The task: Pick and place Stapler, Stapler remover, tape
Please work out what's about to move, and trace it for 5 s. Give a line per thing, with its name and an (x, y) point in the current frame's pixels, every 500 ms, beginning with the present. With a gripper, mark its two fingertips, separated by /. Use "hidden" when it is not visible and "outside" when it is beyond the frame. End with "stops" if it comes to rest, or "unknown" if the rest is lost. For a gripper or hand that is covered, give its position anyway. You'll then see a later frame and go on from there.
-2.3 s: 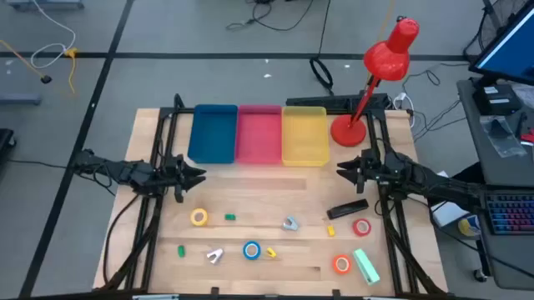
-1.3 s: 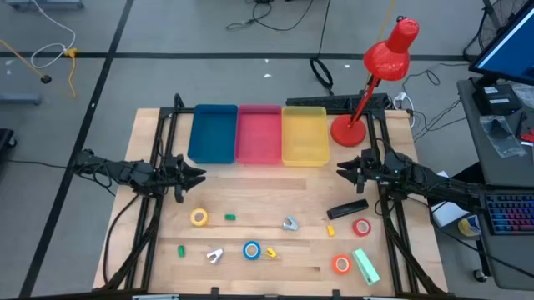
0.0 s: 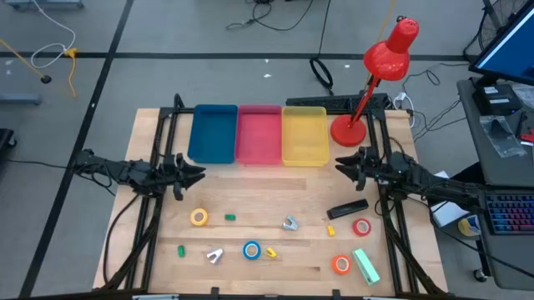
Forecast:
robot's right gripper: (335, 165)/(335, 159) (353, 147)/(352, 141) (349, 151)/(348, 145) (336, 175)/(336, 168) (345, 194)/(344, 183) (357, 207)/(355, 195) (359, 208)/(358, 197) (357, 211)/(356, 199) (355, 214)/(354, 202) (364, 212)/(364, 199) (363, 206)/(363, 200)

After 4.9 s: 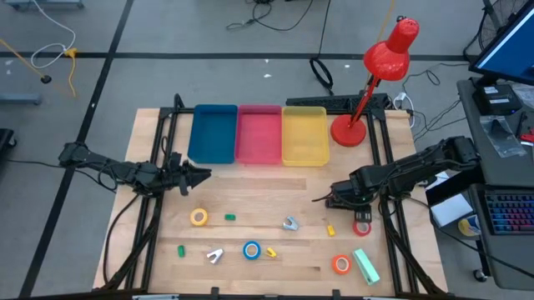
black stapler: (345, 203) (337, 197) (309, 185) (290, 188) (294, 188) (294, 186) (290, 186) (284, 186) (281, 187) stops
robot's left gripper: (212, 172)/(212, 174) (209, 163)/(208, 165) (207, 158)/(206, 160) (229, 163)/(229, 169) (254, 174)/(255, 182) (272, 177)/(274, 185) (277, 174)/(282, 187) (277, 183)/(280, 199) (282, 188)/(285, 203) (282, 186)/(286, 201) (266, 179)/(271, 194)
robot's right gripper: (363, 207)/(363, 200) (353, 202)/(354, 195) (323, 187)/(322, 179) (306, 185)/(304, 178) (313, 188)/(311, 181) (317, 188)/(317, 180) (316, 190)/(315, 183) (313, 193)/(312, 185) (312, 196)/(312, 189) (310, 199)/(310, 191) (301, 193)/(300, 186)

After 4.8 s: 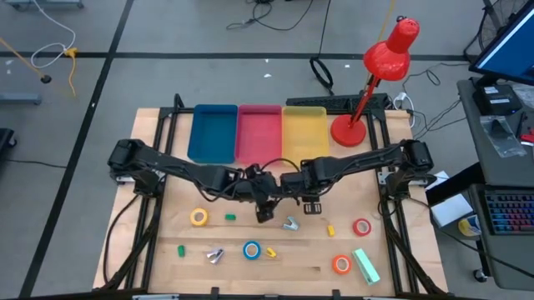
black stapler: (279, 187) (275, 188) (270, 189) (267, 190) (267, 190) (266, 190) (265, 189) (265, 189) (264, 189) (255, 184) (246, 179)
robot's left gripper: (272, 184)/(276, 199) (269, 183)/(274, 197) (274, 185)/(279, 199) (271, 182)/(275, 197) (271, 181)/(274, 197) (272, 183)/(274, 198) (268, 181)/(271, 196) (269, 182)/(271, 195) (269, 184)/(270, 193) (260, 183)/(262, 191) (239, 176)/(242, 183)
robot's right gripper: (307, 195)/(306, 188) (294, 186)/(294, 179) (287, 188)/(286, 181) (289, 191)/(288, 184) (289, 192)/(288, 185) (287, 193)/(286, 186) (287, 193)/(286, 185) (287, 193)/(286, 185) (287, 194)/(286, 187) (288, 198)/(287, 184) (290, 196)/(290, 182)

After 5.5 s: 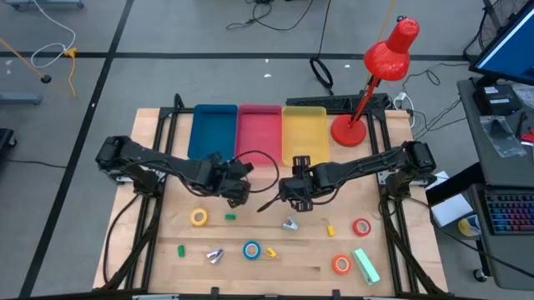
black stapler: (236, 173) (222, 159) (208, 144) (204, 131) (204, 125) (203, 128) (205, 132) stops
robot's left gripper: (231, 170)/(235, 177) (209, 145)/(216, 150) (194, 118)/(202, 121) (202, 115)/(209, 117) (199, 121)/(205, 121) (199, 124)/(205, 124) (202, 130)/(209, 129) (202, 129)/(211, 129) (202, 124)/(214, 125) (210, 123)/(221, 126) (216, 128)/(227, 132)
robot's right gripper: (296, 188)/(296, 175) (300, 187)/(301, 175) (302, 183)/(306, 171) (319, 179)/(326, 168) (319, 176)/(325, 166) (313, 173)/(317, 162) (316, 187)/(317, 175) (316, 188)/(317, 176) (318, 189)/(319, 177) (328, 195)/(330, 185) (355, 221)/(359, 215)

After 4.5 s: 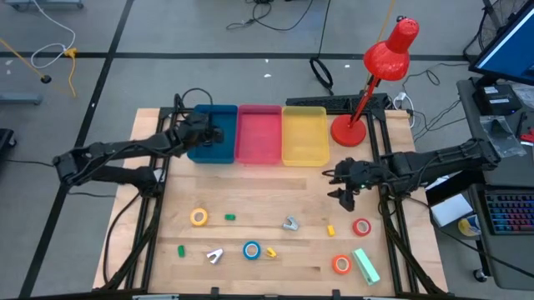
robot's left gripper: (210, 123)/(221, 126) (216, 128)/(227, 132) (219, 132)/(230, 137) (220, 133)/(230, 138) (221, 135)/(231, 140) stops
robot's right gripper: (328, 195)/(330, 185) (355, 221)/(359, 215) (361, 227)/(368, 221) (364, 246)/(374, 242) (365, 267)/(375, 264) (366, 270)/(377, 268) (370, 272)/(381, 269) (371, 276)/(383, 273) (373, 275)/(385, 272) stops

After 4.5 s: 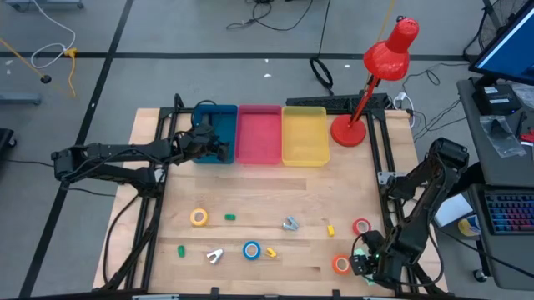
mint green stapler: (365, 266) (365, 266) (365, 266) (365, 266) (365, 266) (365, 266) (365, 266) (365, 266) (365, 265) (363, 256) (347, 227)
robot's left gripper: (220, 136)/(230, 142) (220, 136)/(230, 142) (220, 136)/(230, 142) (220, 136)/(230, 142) (220, 136)/(230, 142) (220, 136)/(230, 142) (220, 136)/(230, 142) (220, 136)/(230, 142) (221, 135)/(231, 141) (224, 139)/(233, 145) (238, 146)/(243, 153)
robot's right gripper: (374, 274)/(386, 272) (375, 273)/(388, 271) (375, 273)/(387, 270) (368, 277)/(378, 272) (367, 273)/(377, 268) (366, 273)/(376, 268) (367, 274)/(376, 268) (369, 274)/(377, 270) (371, 274)/(376, 272) (368, 269)/(372, 267) (349, 236)/(353, 234)

